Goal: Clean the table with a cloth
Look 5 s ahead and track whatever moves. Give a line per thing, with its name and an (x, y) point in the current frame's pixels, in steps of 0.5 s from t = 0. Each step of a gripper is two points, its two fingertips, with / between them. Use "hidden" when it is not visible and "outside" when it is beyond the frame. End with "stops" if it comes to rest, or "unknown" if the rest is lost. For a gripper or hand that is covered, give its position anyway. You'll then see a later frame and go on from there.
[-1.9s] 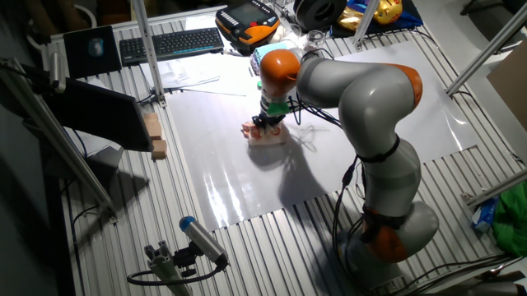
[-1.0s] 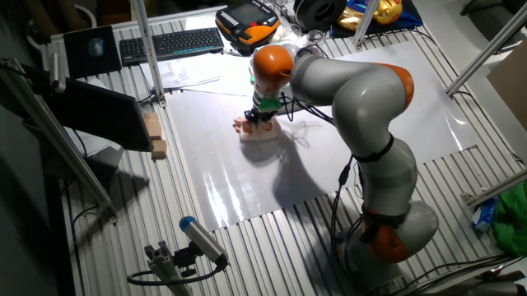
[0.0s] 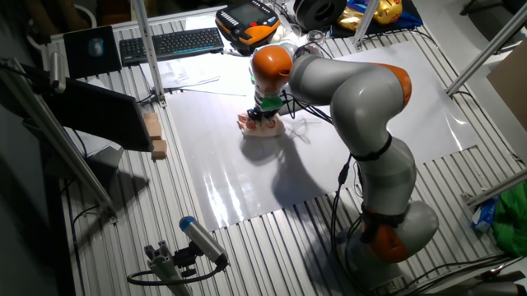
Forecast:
pink and orange cloth: (262, 125) (266, 126) (270, 130) (273, 133) (277, 138) (274, 142) (268, 139) (272, 134) (272, 123) stops
gripper: (258, 121)/(262, 120) (263, 122)/(267, 121) (268, 125)/(272, 124) (271, 129)/(275, 128) (275, 133)/(279, 132) (273, 138)/(277, 137) (266, 134)/(270, 134) (270, 127)/(274, 126) (271, 120)/(275, 120) (267, 118)/(272, 117) (266, 118)/(271, 117)

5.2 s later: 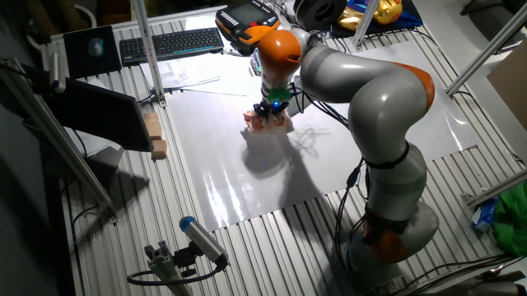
pink and orange cloth: (268, 123) (268, 122) (268, 123) (274, 121) (283, 119) (293, 118) (305, 118) (311, 118) (311, 118) (317, 117) (325, 116)
gripper: (266, 118)/(271, 117) (266, 118)/(271, 117) (266, 118)/(271, 117) (266, 118)/(271, 117) (277, 114)/(281, 113) (289, 113)/(294, 112) (302, 114)/(306, 113) (308, 114)/(312, 113) (308, 114)/(313, 114) (311, 114)/(315, 113) (321, 112)/(325, 110)

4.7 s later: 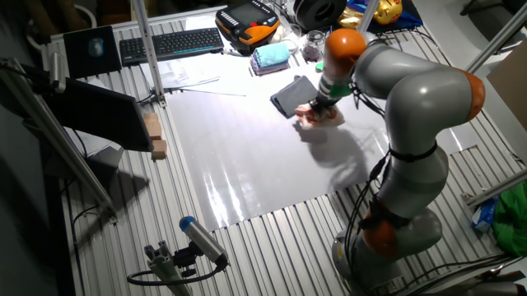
pink and orange cloth: (320, 116) (328, 116) (336, 113) (339, 113) (339, 114) (339, 116) (337, 116) (333, 115) (329, 114) stops
gripper: (315, 113)/(319, 112) (324, 112)/(328, 111) (332, 109)/(336, 107) (335, 108)/(339, 106) (335, 110)/(338, 108) (336, 112)/(340, 111) (334, 112)/(338, 111) (330, 112)/(334, 111) (325, 110)/(329, 109) (322, 110)/(326, 108) (321, 108)/(325, 107)

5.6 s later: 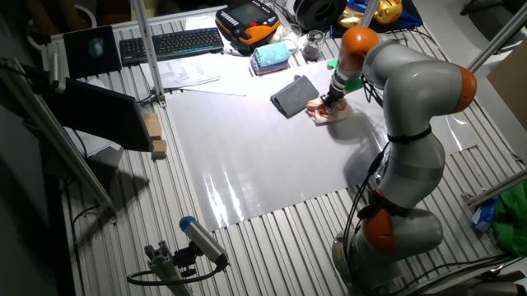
pink and orange cloth: (329, 110) (331, 111) (333, 112) (335, 113) (339, 116) (340, 119) (340, 122) (335, 126) (331, 126) (329, 122) (326, 119)
gripper: (325, 106)/(329, 105) (326, 108)/(330, 106) (328, 108)/(332, 107) (330, 109)/(334, 108) (334, 111)/(338, 109) (336, 114)/(340, 112) (336, 117)/(340, 116) (332, 122)/(336, 121) (325, 123)/(329, 122) (319, 122)/(323, 121) (320, 115)/(324, 114)

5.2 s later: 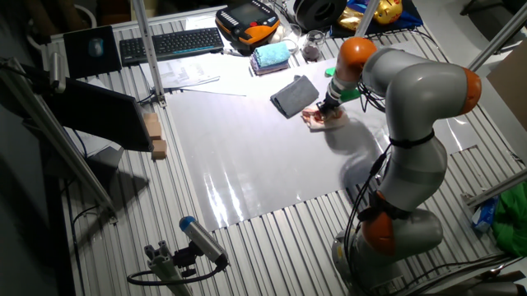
pink and orange cloth: (325, 118) (331, 112) (333, 110) (333, 111) (336, 115) (340, 119) (334, 122) (329, 125) (323, 128) (317, 129) (314, 132)
gripper: (321, 114)/(325, 112) (327, 108)/(331, 107) (329, 106)/(332, 104) (328, 108)/(332, 107) (332, 111)/(336, 110) (336, 115)/(339, 113) (335, 121)/(339, 119) (328, 123)/(332, 122) (320, 125)/(324, 124) (315, 124)/(319, 124) (311, 126)/(316, 125)

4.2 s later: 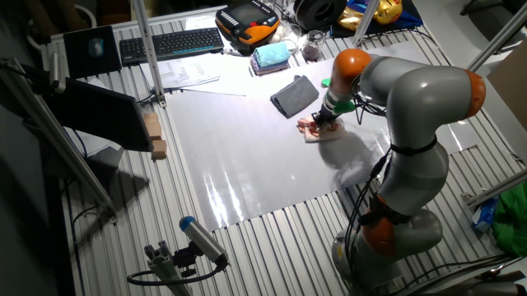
pink and orange cloth: (320, 129) (315, 129) (314, 134) (313, 137) (312, 140) stops
gripper: (318, 125)/(322, 124) (312, 125)/(317, 124) (310, 129)/(315, 128) (309, 133)/(314, 132) (309, 136)/(314, 135) (309, 139)/(313, 138) (306, 139)/(314, 138) (303, 135)/(319, 134) (305, 129)/(317, 127) (311, 121)/(316, 121) (325, 108)/(325, 108)

